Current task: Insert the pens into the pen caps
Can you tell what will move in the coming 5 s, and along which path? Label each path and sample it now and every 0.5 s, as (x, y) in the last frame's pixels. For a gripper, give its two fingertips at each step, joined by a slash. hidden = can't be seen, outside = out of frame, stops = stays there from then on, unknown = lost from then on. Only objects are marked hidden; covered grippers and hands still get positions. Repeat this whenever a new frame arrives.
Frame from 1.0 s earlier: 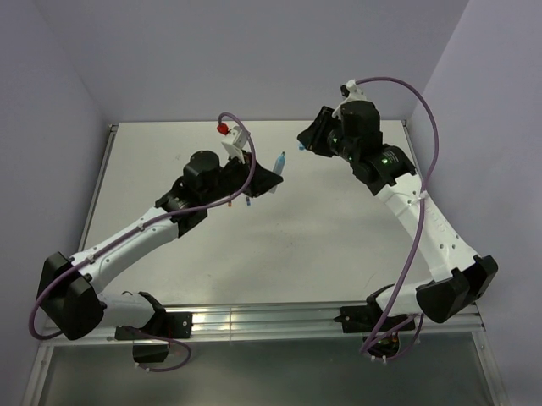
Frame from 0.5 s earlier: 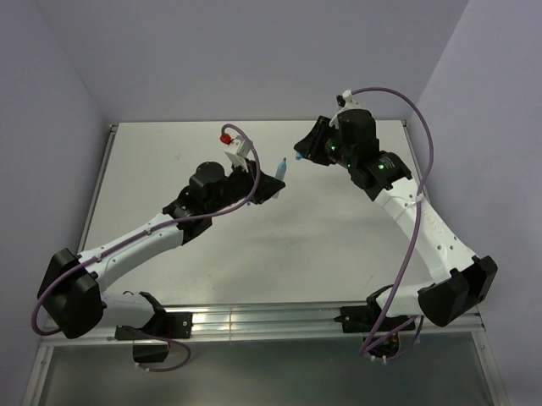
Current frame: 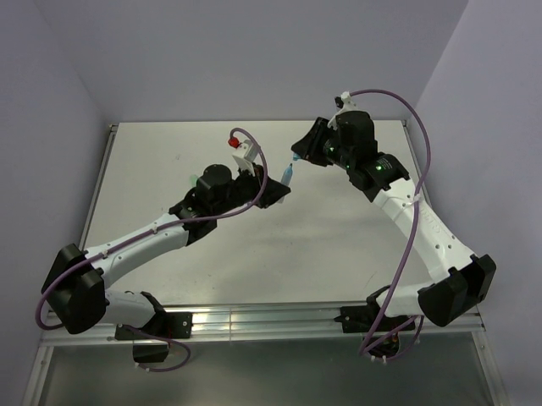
light blue highlighter pen: (285, 183) (285, 182) (284, 182) (283, 182) (277, 177) (269, 175) (266, 179) (264, 183) (263, 183) (263, 183) (261, 176)
light blue pen cap: (297, 153) (294, 155) (291, 157) (288, 159) (280, 159) (272, 158) (269, 162) (268, 164) (268, 164) (269, 164) (264, 159)
robot's left gripper: (287, 188)/(289, 188) (287, 189)/(289, 190) (286, 189)/(288, 190) (284, 187)/(286, 188) (279, 182)/(281, 182) (272, 177)/(274, 178) (268, 180)/(270, 181) (266, 182)/(268, 184) (266, 184)/(267, 185) (266, 184)/(268, 185) (262, 178)/(264, 179)
robot's right gripper: (294, 147)/(300, 148) (289, 150)/(294, 151) (287, 151)/(293, 152) (285, 152)/(291, 153) (277, 154)/(283, 155) (269, 151)/(275, 152) (266, 156)/(272, 157) (265, 158)/(271, 159) (265, 160)/(271, 162) (266, 160)/(272, 162) (282, 147)/(297, 151)

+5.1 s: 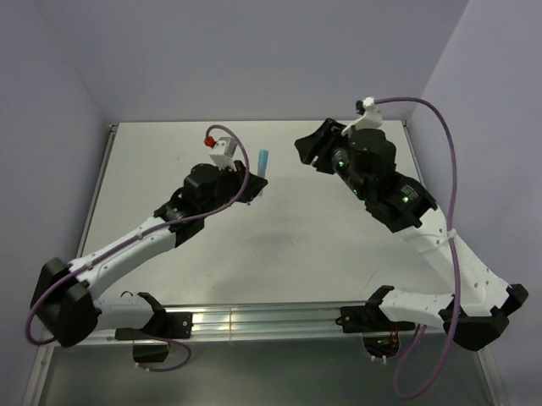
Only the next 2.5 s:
light blue highlighter pen: (261, 175) (264, 180) hidden hidden hidden (263, 186)
light blue pen cap: (263, 158) hidden hidden hidden hidden (261, 174)
robot's left gripper: (263, 180)/(265, 180) (266, 183)/(269, 183) (261, 189)/(266, 189) (257, 190)/(269, 188) (239, 148)/(255, 147) (176, 158)/(196, 156)
robot's right gripper: (297, 141)/(313, 146) (320, 157)/(337, 160) (320, 166)/(337, 168) (319, 169)/(336, 171) (322, 167)/(341, 169) (321, 170)/(343, 170)

